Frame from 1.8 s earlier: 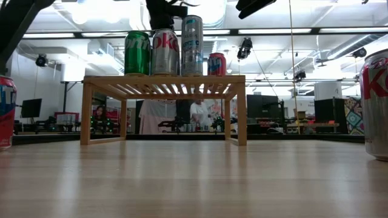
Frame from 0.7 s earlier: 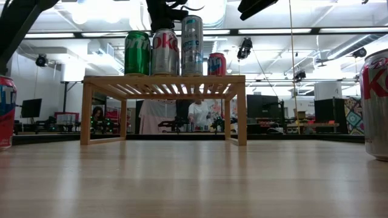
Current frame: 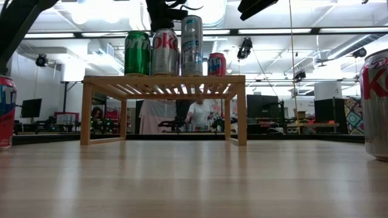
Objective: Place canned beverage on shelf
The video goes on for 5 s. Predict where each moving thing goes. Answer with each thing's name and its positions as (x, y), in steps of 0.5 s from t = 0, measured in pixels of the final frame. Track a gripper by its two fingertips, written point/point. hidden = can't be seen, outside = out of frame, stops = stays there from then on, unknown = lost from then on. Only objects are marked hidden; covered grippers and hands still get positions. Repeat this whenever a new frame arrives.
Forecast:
robot's left gripper: (170, 55)/(169, 56) (171, 53)/(170, 54) (169, 45)/(168, 46) (169, 25)/(168, 22) (166, 9)/(166, 9) (157, 18)/(157, 18) (165, 30)/(165, 30) (167, 42)/(167, 42) (165, 41)/(165, 41) (157, 6)/(157, 6) outside
robot's right gripper: (239, 11)/(241, 19) (239, 11)/(241, 19) (239, 11)/(241, 19) (237, 9)/(240, 18) (217, 5)/(221, 12) (207, 9)/(212, 13) (212, 6)/(212, 6) (215, 8)/(215, 8) (215, 8)/(215, 8) outside outside

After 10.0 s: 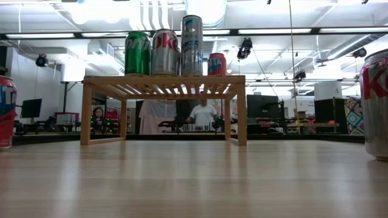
slim silver and orange Celsius can: hidden hidden (383, 64) (256, 23) (203, 24) (180, 22) (162, 16) hidden hidden hidden hidden
robot's left gripper: outside outside outside outside outside (175, 10)/outside (180, 20)/(177, 3) (177, 8)/outside outside outside outside
robot's right gripper: outside outside outside outside outside/(221, 9) outside/(203, 10) outside/(190, 2) outside outside outside outside

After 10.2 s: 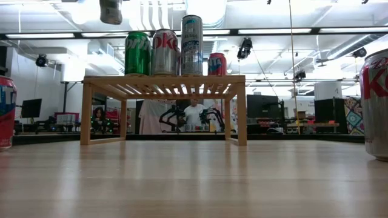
slim silver and orange Celsius can: (111, 4) (119, 11) (119, 26) (118, 39) (116, 45) (115, 52) stops
robot's left gripper: outside (125, 2)/outside (124, 26)/(126, 21) (120, 35)/(122, 30) (119, 48)/(122, 42) (119, 52)/(122, 47) (120, 53)/(122, 48) (122, 57)/(124, 51) (121, 56)/(124, 49) (118, 50)/(121, 41) (115, 40)/(118, 31)

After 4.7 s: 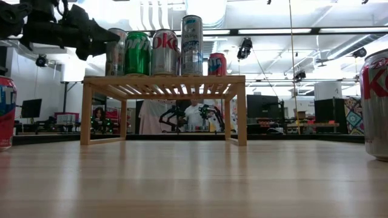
robot's left gripper: (116, 46)/(119, 38) (115, 34)/(117, 25) (110, 18)/(111, 7) (103, 20)/(103, 16) (110, 41)/(110, 41) (109, 42)/(109, 42) (107, 29)/(107, 29) (115, 40)/(115, 40) (115, 45)/(115, 45) (106, 60)/(106, 60) (112, 64)/(112, 64)

